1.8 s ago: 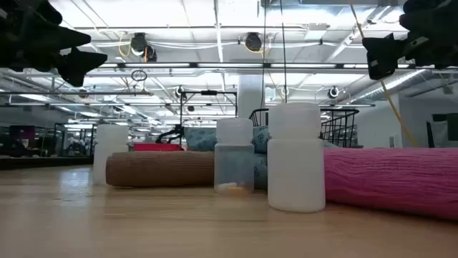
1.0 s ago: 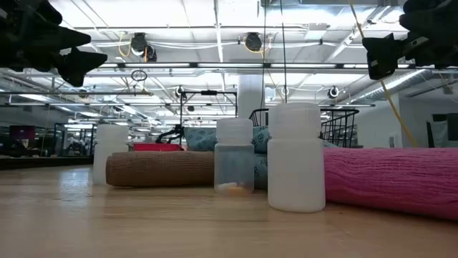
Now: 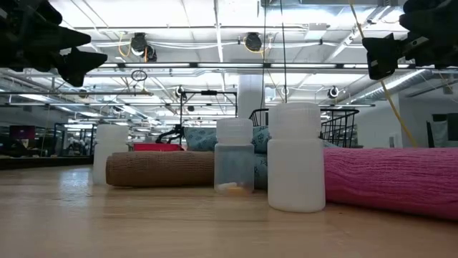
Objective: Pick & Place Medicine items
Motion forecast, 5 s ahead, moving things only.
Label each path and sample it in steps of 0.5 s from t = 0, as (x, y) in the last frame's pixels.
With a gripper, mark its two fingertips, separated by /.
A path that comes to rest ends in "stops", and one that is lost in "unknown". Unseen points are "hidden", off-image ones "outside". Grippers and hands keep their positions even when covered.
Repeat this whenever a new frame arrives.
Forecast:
white pill bottle: (111, 155) (111, 155) (111, 155) (111, 155) (111, 155) (111, 155) (111, 155) (111, 155) (111, 155) (102, 154) (96, 154)
robot's left gripper: (108, 57)/(89, 38) (108, 57)/(89, 38) (108, 57)/(89, 38) (108, 57)/(89, 38) (108, 57)/(89, 38) (107, 29)/(88, 6) (111, 78)/(93, 59) (80, 147)/(36, 142) (107, 156)/(71, 155) (111, 160)/(64, 155) (118, 131)/(72, 125)

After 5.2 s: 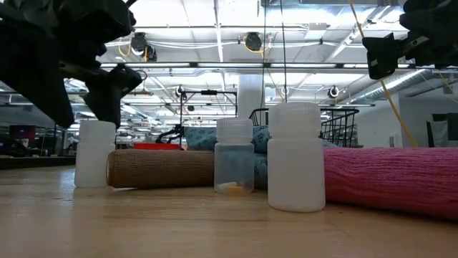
white pill bottle: (96, 154) (96, 154) (100, 146) (127, 101) (160, 50) hidden hidden hidden hidden hidden hidden
robot's left gripper: (119, 134)/(73, 128) (123, 143)/(76, 140) (113, 142)/(88, 141) (147, 76)/(135, 70) (160, 48)/(164, 44) (156, 107)/(162, 106) (152, 143)/(159, 143) (154, 150)/(162, 150) (148, 148)/(158, 149) (148, 115)/(159, 114) (170, 59)/(177, 48)

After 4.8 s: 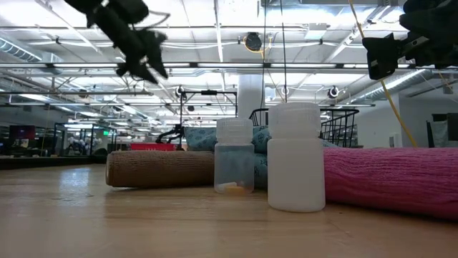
brown bandage roll: (166, 168) (166, 168) (166, 168) (166, 168) (166, 168) (165, 168) (164, 168) (166, 164) (169, 157) (172, 149) (201, 49)
blue patterned cloth: (254, 157) (254, 157) (254, 157) (254, 157) (254, 158) (246, 158) (230, 157) (224, 156) stops
robot's left gripper: (159, 82)/(168, 76) (185, 20)/(186, 1) outside (220, 45)/(211, 25) (255, 117)/(254, 110) (228, 145)/(233, 154) (200, 122)/(204, 126) (164, 109)/(150, 104) (165, 167)/(165, 172) (166, 148)/(168, 144) (197, 38)/(202, 31)

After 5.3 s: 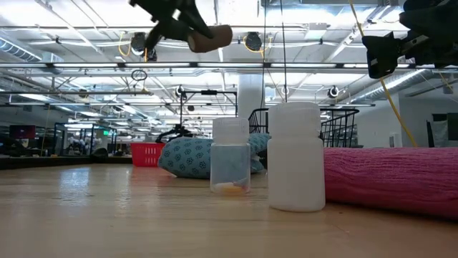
brown bandage roll: (210, 39) (214, 88) hidden hidden hidden hidden hidden hidden hidden hidden hidden
robot's left gripper: (209, 44)/(214, 38) (211, 92)/(217, 89) (218, 132)/(224, 129) (220, 136)/(225, 132) (217, 137)/(229, 128) (217, 138)/(230, 127) (233, 87)/(243, 74) (242, 1)/outside (219, 26)/outside (200, 32)/(179, 4) (222, 70)/(199, 55)

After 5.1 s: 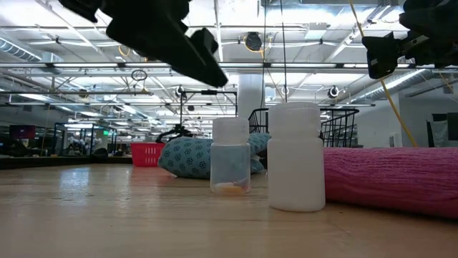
robot's left gripper: (227, 86)/(204, 73) (245, 117)/(234, 110) (245, 115)/(227, 104) (245, 137)/(230, 135) (250, 134)/(238, 131) (249, 134)/(239, 132) (248, 133)/(241, 132) stops

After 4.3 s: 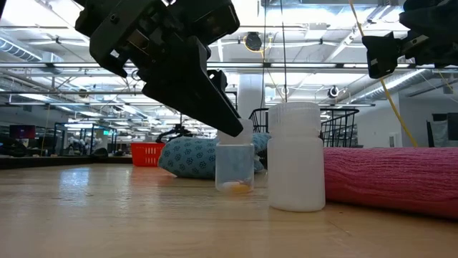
clear pill bottle with white cap: (235, 156) (235, 156) (235, 156) (235, 156) (235, 156) (244, 130) (218, 60) (188, 54) (175, 88) (169, 108) (168, 120)
robot's left gripper: (249, 133)/(242, 130) (249, 133)/(242, 129) (249, 133)/(243, 129) (249, 133)/(242, 130) (249, 133)/(244, 131) (255, 107)/(253, 100) (226, 28)/(229, 18) (186, 46)/(194, 43) (170, 78)/(178, 77) (165, 119)/(173, 120) (168, 123)/(176, 124)

